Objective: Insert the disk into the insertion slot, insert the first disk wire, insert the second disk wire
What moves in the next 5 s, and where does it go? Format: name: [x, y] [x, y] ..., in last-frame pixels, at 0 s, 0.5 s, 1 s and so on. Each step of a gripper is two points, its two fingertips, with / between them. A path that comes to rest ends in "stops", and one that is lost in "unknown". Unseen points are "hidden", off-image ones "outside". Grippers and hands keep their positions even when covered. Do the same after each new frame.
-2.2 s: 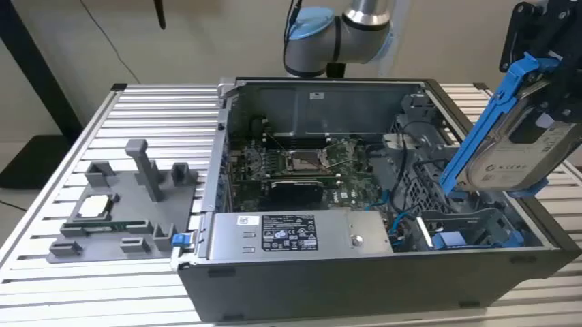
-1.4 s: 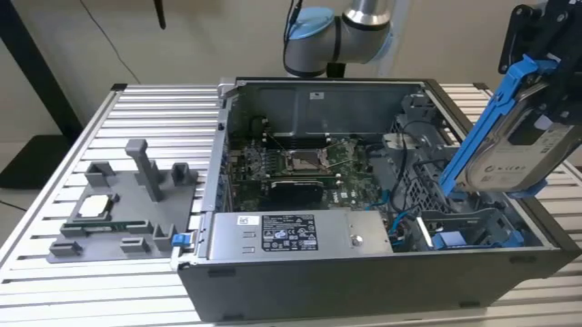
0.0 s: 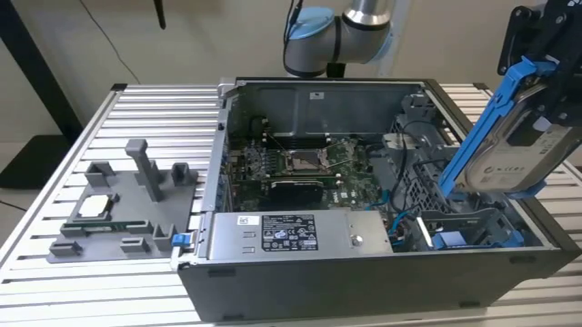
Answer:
hard disk in blue caddy: [512, 137] [509, 141] [506, 145] [503, 148] [500, 150] [500, 150] [500, 150] [498, 152] [495, 156] [494, 161] [492, 167]
gripper: [509, 135]/[509, 135] [506, 140]/[506, 140] [502, 144]/[502, 144] [497, 145]/[497, 145] [494, 147]/[494, 147] [494, 147]/[494, 147] [494, 147]/[494, 147] [492, 149]/[492, 149] [489, 154]/[489, 154] [486, 160]/[486, 160] [486, 164]/[486, 164]

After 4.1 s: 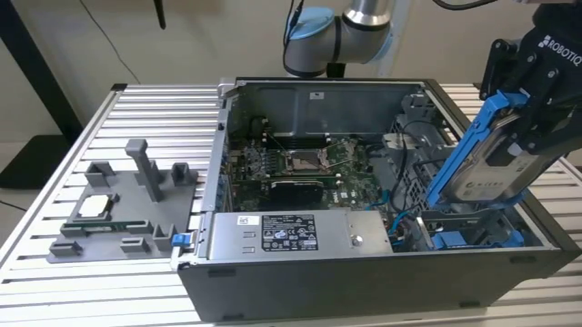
hard disk in blue caddy: [495, 157] [493, 162] [492, 168] [489, 174] [486, 181] [482, 184] [479, 188] [476, 193] [473, 199] [461, 221] [450, 242]
gripper: [488, 155]/[488, 155] [486, 161]/[486, 161] [487, 166]/[487, 166] [486, 172]/[486, 172] [484, 178]/[484, 178] [482, 182]/[482, 182] [478, 187]/[478, 187] [475, 193]/[475, 193] [472, 197]/[472, 197] [460, 165]/[498, 223] [466, 155]/[506, 213]

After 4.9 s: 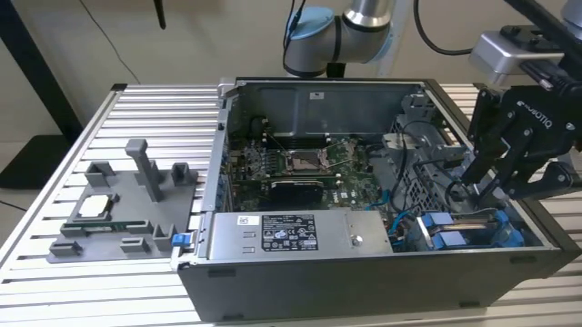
gripper: [464, 157]/[504, 215] [465, 150]/[505, 207] [458, 141]/[495, 194] [452, 135]/[486, 186] [446, 136]/[479, 186] [443, 136]/[476, 185] [441, 135]/[476, 183] [440, 132]/[475, 180] [439, 129]/[475, 176] [443, 131]/[479, 177] [438, 132]/[473, 178]

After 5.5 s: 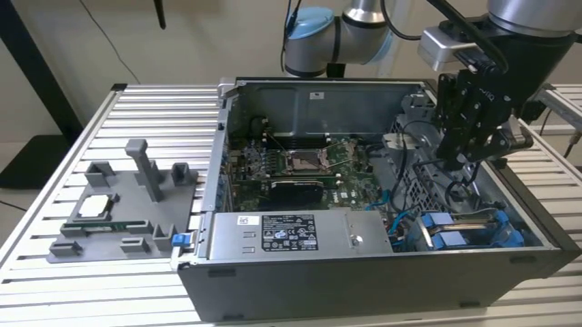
black disk cable: [424, 164] [424, 164] [424, 164] [425, 164] [425, 164] [425, 165] [426, 167] [428, 170] [431, 174] stops
gripper: [435, 133]/[470, 180] [435, 134]/[470, 181] [435, 135]/[470, 181] [447, 163]/[447, 163] [447, 163]/[447, 163] [448, 164]/[448, 164] [452, 169]/[452, 169] [457, 178]/[457, 178] [461, 185]/[461, 185] stops

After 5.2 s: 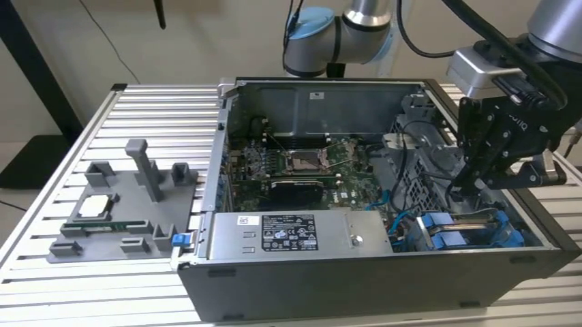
black disk cable: [432, 176] [434, 180] [437, 182] [439, 183] [439, 183] [439, 183] [439, 183] [440, 183] stops
gripper: [464, 188]/[464, 188] [466, 194]/[466, 194] [468, 199]/[468, 199] [474, 204]/[474, 204] [474, 204]/[474, 204] [474, 205]/[474, 205] [474, 206]/[474, 206] stops

